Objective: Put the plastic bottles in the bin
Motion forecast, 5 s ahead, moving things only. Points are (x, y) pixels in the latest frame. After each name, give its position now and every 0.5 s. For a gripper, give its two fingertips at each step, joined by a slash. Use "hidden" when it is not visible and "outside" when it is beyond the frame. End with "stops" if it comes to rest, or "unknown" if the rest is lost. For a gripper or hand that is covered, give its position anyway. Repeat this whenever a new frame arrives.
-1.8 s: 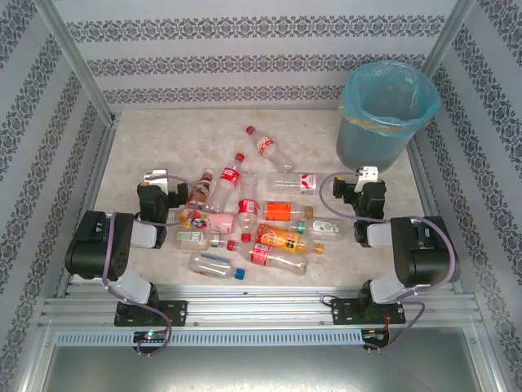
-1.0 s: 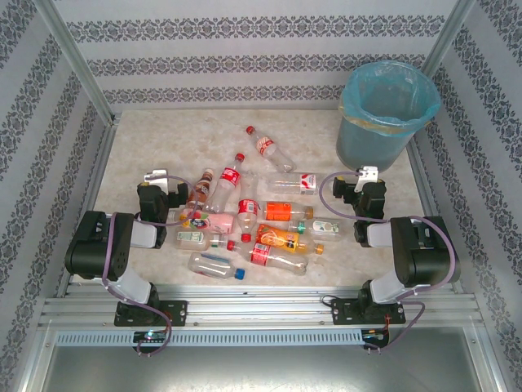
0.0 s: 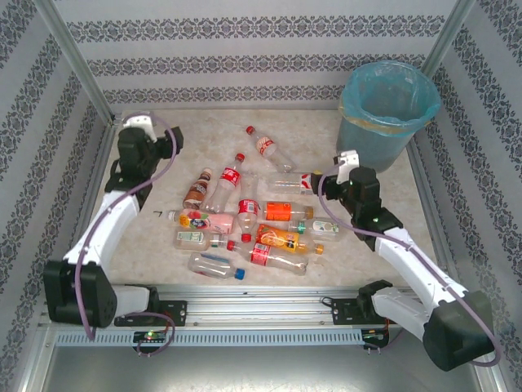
clear cola bottle with red label: (226, 185) (226, 185) (226, 185) (227, 185) (227, 185) (228, 157) (240, 135) (254, 138) (260, 144) (278, 133) (301, 117)
robot's left gripper: (153, 134)/(176, 130) (213, 160)/(231, 162) (215, 186)/(232, 190) (215, 197)/(230, 201) (216, 196)/(229, 200) (214, 172)/(226, 176) (234, 148)/(242, 153) (250, 157)/(254, 165) (254, 162)/(258, 171) (257, 167)/(260, 176) (250, 150)/(262, 176)
robot's right gripper: (316, 172)/(342, 168) (293, 157)/(315, 154) (287, 163)/(307, 162) (288, 162)/(308, 161) (289, 160)/(309, 159) (289, 145)/(309, 144) (278, 115)/(293, 113) (268, 117)/(282, 115) (273, 108)/(286, 106) (273, 112)/(278, 111) (316, 74)/(324, 74)

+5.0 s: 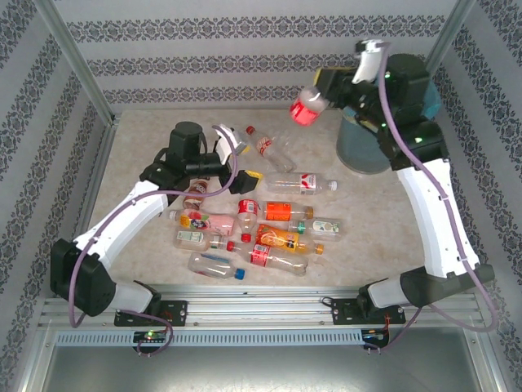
clear cola bottle with red label: (301, 117) (369, 74) (377, 84) (368, 112) (365, 125) (363, 131) stops
robot's left gripper: (250, 150)/(262, 176) (246, 139)/(262, 165) (246, 138)/(262, 163) (246, 138)/(262, 162) (247, 139)/(263, 163) (247, 140)/(263, 164) (242, 147)/(258, 171) (214, 172)/(235, 183) (211, 167)/(229, 170) (235, 191)/(253, 192) (240, 192)/(256, 191)
robot's right gripper: (318, 73)/(326, 72) (391, 22)/(404, 23) (389, 34)/(401, 34) (372, 73)/(382, 73) (370, 87)/(382, 88) (367, 80)/(382, 82) (356, 75)/(373, 77) (307, 139)/(322, 137) (291, 144)/(305, 142) (291, 149)/(305, 147) (293, 154)/(307, 152)

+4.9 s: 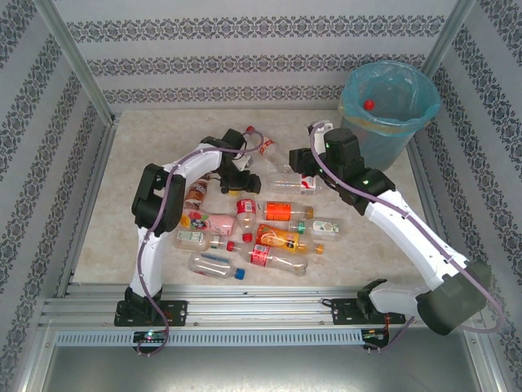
clear cola bottle with red label: (246, 205) (244, 186) (244, 164) (250, 137) (255, 110) (256, 105) (252, 105) (251, 104) (251, 103) (251, 101) (310, 80)
robot's left gripper: (239, 194)/(256, 194) (241, 184)/(253, 183) (233, 125)/(244, 121) (233, 101)/(236, 94) (242, 91)/(241, 84) (241, 90)/(240, 83) (238, 90)/(238, 83) (238, 91)/(237, 84) (237, 89)/(236, 82) (235, 88)/(233, 81) (219, 86)/(215, 69)
robot's right gripper: (292, 153)/(306, 151) (297, 153)/(311, 151) (297, 146)/(309, 144) (281, 154)/(290, 147) (276, 155)/(287, 145) (284, 154)/(297, 144) (275, 153)/(287, 144) (277, 146)/(292, 137) (274, 142)/(287, 134) (275, 137)/(280, 134) (318, 114)/(322, 112)

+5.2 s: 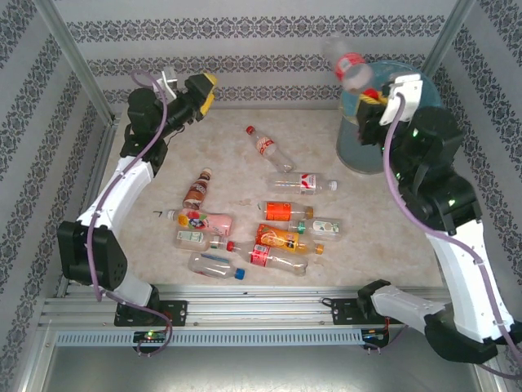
clear cola bottle with red label: (363, 131) (363, 131) (361, 140) stops
robot's left gripper: (212, 94)/(215, 80) (246, 112)/(264, 115) (250, 124)/(268, 127) (250, 124)/(268, 128) (250, 125)/(268, 128) (240, 136)/(259, 144) (198, 168)/(217, 172) (182, 185)/(200, 183) (188, 190)/(209, 194) (204, 169)/(223, 167) (207, 166)/(226, 163)
robot's right gripper: (364, 98)/(371, 97) (397, 110)/(404, 111) (390, 118)/(396, 119) (382, 122)/(388, 122) (372, 112)/(389, 116) (368, 87)/(387, 90) (297, 144)/(312, 138) (272, 150)/(287, 144) (266, 162)/(280, 157) (261, 142)/(276, 140) (264, 151)/(279, 146)

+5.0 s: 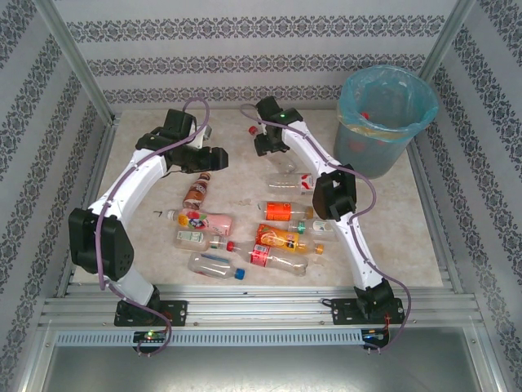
clear cola bottle with red and cream label: (273, 152) (274, 152) (275, 152) (271, 132) (253, 129) (242, 142) (239, 145) (239, 147) (290, 105) (353, 102) (383, 90)
robot's left gripper: (207, 166)/(226, 163) (210, 166)/(228, 163) (211, 165)/(229, 162) (213, 150)/(232, 147) (211, 111)/(223, 105) (212, 103)/(222, 97) (205, 106)/(216, 99) (211, 107)/(214, 105) (263, 67)/(267, 67) (343, 66)/(349, 69) (356, 50)/(361, 55)
robot's right gripper: (264, 150)/(279, 146) (266, 154)/(281, 149) (267, 154)/(283, 150) (266, 144)/(277, 141) (249, 116)/(260, 112) (237, 147)/(245, 145) (235, 144)/(243, 141) (234, 147)/(242, 144) (290, 133)/(316, 128) (381, 158)/(414, 158) (373, 162)/(405, 159)

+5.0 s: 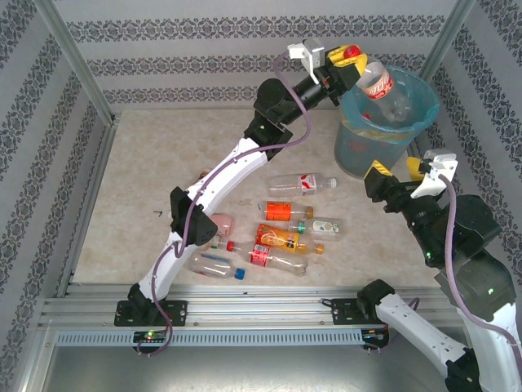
clear cola bottle with red and cream label: (383, 90) (377, 92) (386, 106) (378, 140) hidden hidden (378, 140) stops
clear cola bottle with red label: (270, 257) (270, 257) (270, 257) (270, 257) (270, 257) (270, 257) (270, 257) (270, 257) (271, 259) (276, 249) (287, 220)
robot's left gripper: (355, 50)/(360, 55) (350, 62)/(356, 66) (349, 66)/(372, 81) (336, 44)/(362, 59) (256, 95)/(284, 107) (187, 178)/(210, 181) (181, 209)/(204, 214) (171, 198)/(197, 202) (170, 200)/(196, 204) (170, 196)/(196, 200) (189, 155)/(215, 167)
robot's right gripper: (373, 162)/(405, 159) (377, 166)/(409, 163) (370, 166)/(400, 164) (352, 152)/(382, 153) (307, 141)/(332, 137) (275, 166)/(292, 159) (250, 245)/(260, 231) (253, 265)/(262, 247) (259, 268)/(268, 248) (261, 262)/(269, 247) (269, 229)/(281, 216)

